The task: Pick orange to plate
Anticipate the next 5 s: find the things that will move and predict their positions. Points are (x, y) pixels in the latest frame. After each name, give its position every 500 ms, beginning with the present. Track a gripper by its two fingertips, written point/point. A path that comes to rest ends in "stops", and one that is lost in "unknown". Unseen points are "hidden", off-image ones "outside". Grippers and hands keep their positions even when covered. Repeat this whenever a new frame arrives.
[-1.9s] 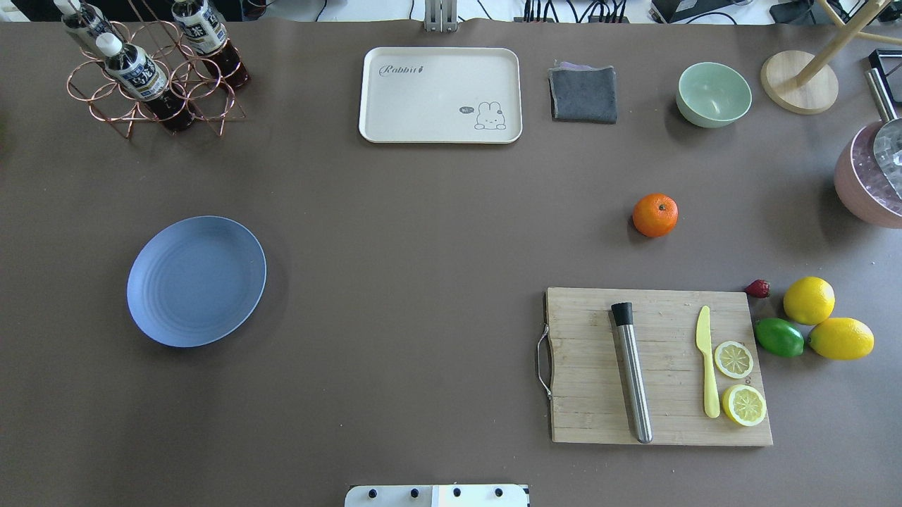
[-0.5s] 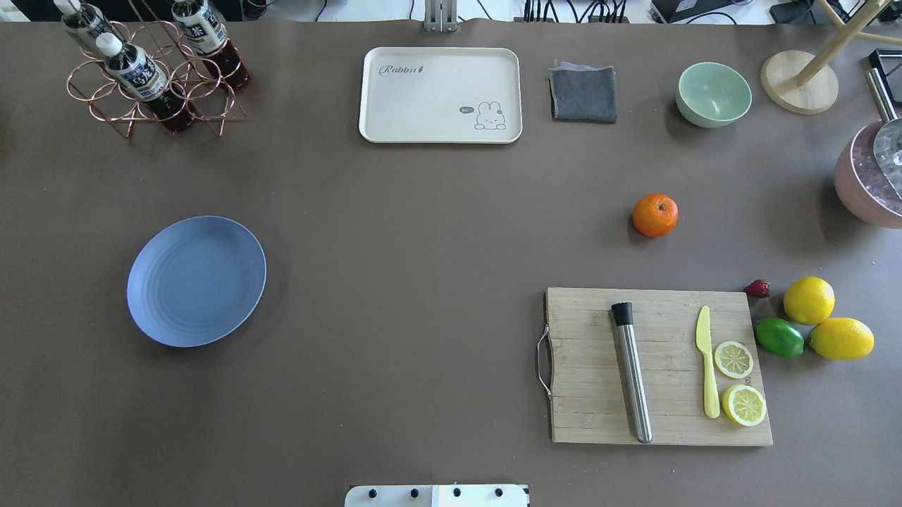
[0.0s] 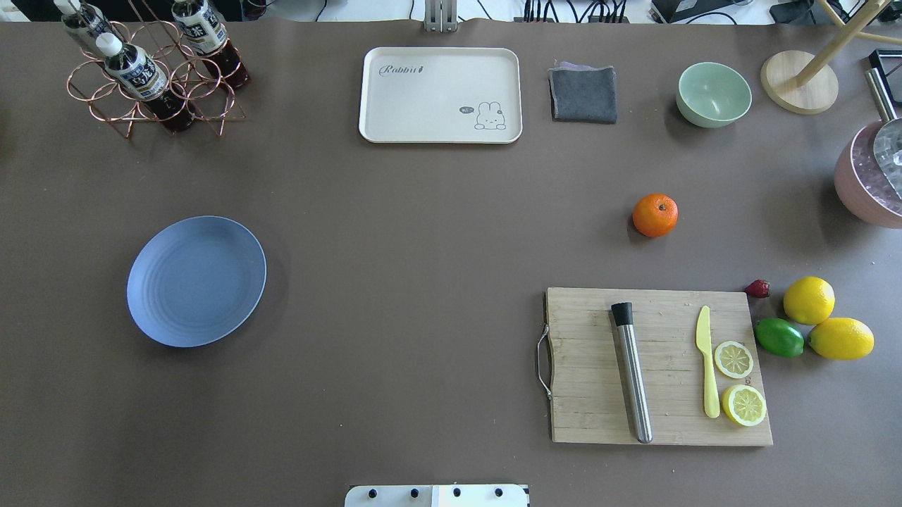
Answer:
robot's left gripper: outside outside outside outside outside outside (56, 221)/(95, 227) (119, 247)/(154, 255) (133, 252)/(156, 258) (142, 263)/(162, 268) (154, 268)/(155, 269)

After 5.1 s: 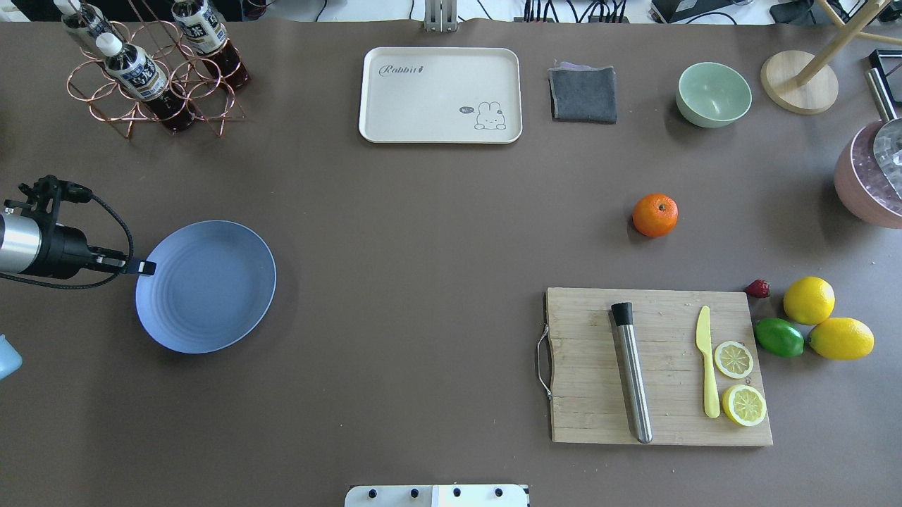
blue plate: (206, 286) (234, 255) (291, 232) (375, 237) (414, 267) (436, 285) (441, 291) stops
robot's left gripper: (156, 267)/(157, 268) (180, 244)/(181, 244) (223, 214)/(225, 214) (304, 234)/(306, 234) (348, 269)/(350, 269) (374, 287)/(376, 287) (362, 279)/(386, 277) (342, 266)/(392, 261) (342, 265)/(392, 260) (341, 261)/(392, 257) (306, 219)/(357, 223)
robot's right gripper: outside outside (853, 141)/outside (756, 156)/(812, 161) (690, 171)/(745, 176) (668, 174)/(720, 180) (654, 182)/(706, 188) (638, 196)/(689, 200) (636, 208)/(684, 211) (631, 206)/(670, 210) (607, 192)/(648, 198)

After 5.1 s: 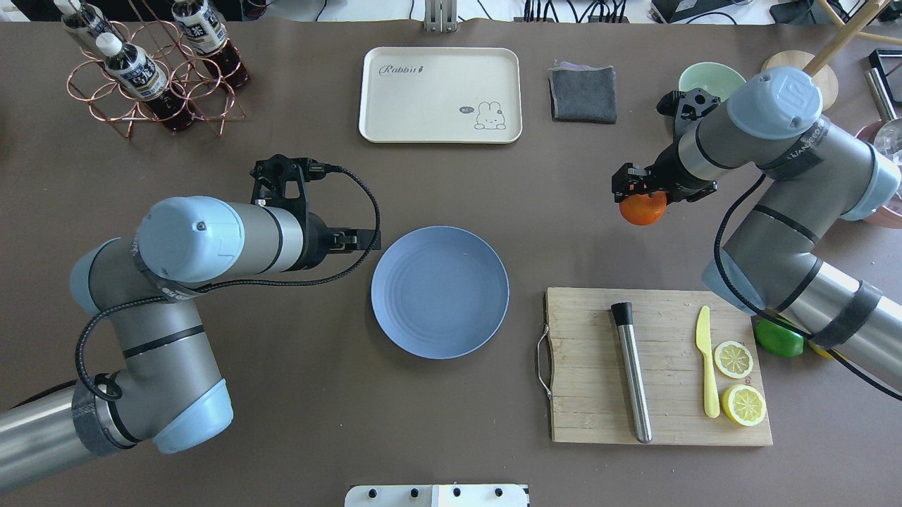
orange: (643, 204) (560, 217) (461, 266) (447, 280) (438, 289) stops
robot's left gripper: (299, 211)/(350, 216) (250, 168)/(303, 180) (198, 168)/(249, 181) (174, 170)/(225, 181) (171, 170)/(222, 180) (151, 165)/(203, 174) (25, 153)/(81, 173) outside outside outside outside
robot's right gripper: (599, 192)/(639, 198) (499, 214)/(543, 220) (440, 256)/(484, 261) (424, 274)/(466, 277) (413, 285)/(464, 288) (423, 252)/(477, 259) (530, 185)/(592, 189) (730, 132)/(793, 127) outside outside outside

